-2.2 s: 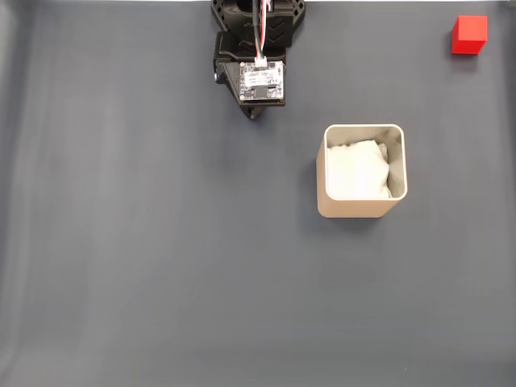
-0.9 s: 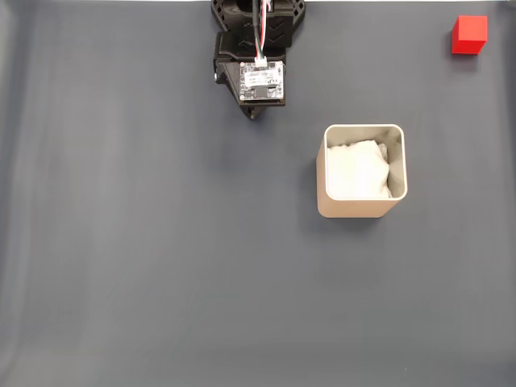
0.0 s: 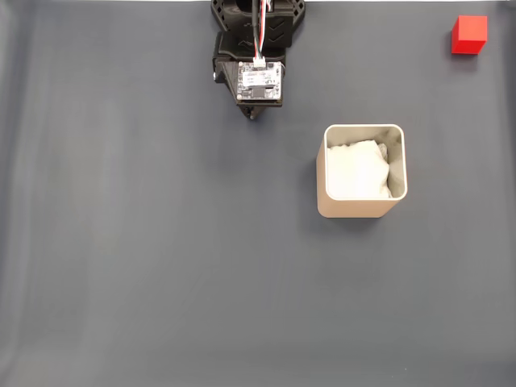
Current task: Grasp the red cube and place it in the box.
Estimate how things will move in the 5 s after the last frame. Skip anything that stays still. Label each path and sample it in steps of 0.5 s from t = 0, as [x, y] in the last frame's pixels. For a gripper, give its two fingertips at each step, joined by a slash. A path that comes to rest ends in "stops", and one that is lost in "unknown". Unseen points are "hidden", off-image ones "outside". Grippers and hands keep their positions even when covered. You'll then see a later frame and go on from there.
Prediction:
black robot gripper: [249, 118]/[253, 119] [250, 121]/[254, 122] [249, 141]/[255, 143] [263, 137]/[269, 138] [277, 133]/[284, 134] [352, 80]/[358, 76] [402, 31]/[408, 24] [424, 15]/[429, 5] [445, 19]/[450, 0] [458, 30]/[463, 1] [468, 40]/[472, 2]

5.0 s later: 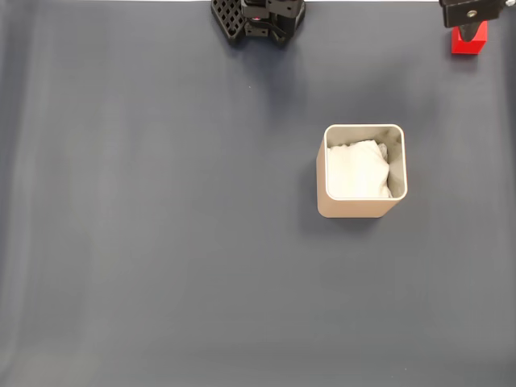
black robot gripper: [468, 40]/[472, 2] [471, 46]/[475, 3] [475, 51]/[478, 5] [475, 53]/[479, 5] [475, 57]/[478, 9] [475, 56]/[478, 9] [474, 52]/[477, 7] [476, 54]/[478, 8] [475, 52]/[477, 10] [474, 51]/[477, 12] [473, 51]/[475, 19]

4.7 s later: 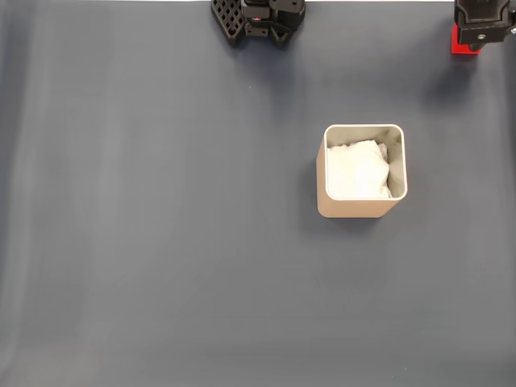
red cube: [469, 35] [469, 36] [469, 38] [469, 39] [465, 43] [459, 64] [464, 80] [450, 91] [416, 105] [389, 123] [372, 136]
black robot gripper: [474, 51]/[476, 15] [473, 51]/[475, 22] [473, 51]/[475, 24] [473, 51]/[475, 25] [469, 55]/[472, 30] [460, 75]/[467, 48] [461, 91]/[474, 64] [442, 104]/[464, 76] [405, 117]/[434, 91] [376, 135]/[409, 111] [358, 147]/[394, 126]

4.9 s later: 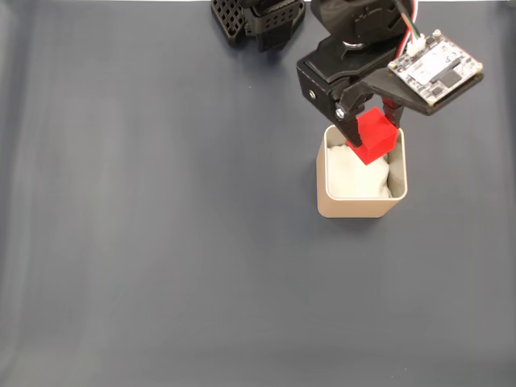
red cube: [372, 135] [375, 138] [372, 148] [364, 161] [356, 174] stops
black robot gripper: [357, 147]/[393, 125] [361, 149]/[398, 128] [362, 150]/[406, 126] [359, 152]/[413, 121] [357, 154]/[421, 117] [352, 157]/[403, 131] [339, 161]/[368, 151] [287, 160]/[295, 159] [246, 140]/[253, 142] [245, 126]/[251, 128] [248, 124]/[253, 124]

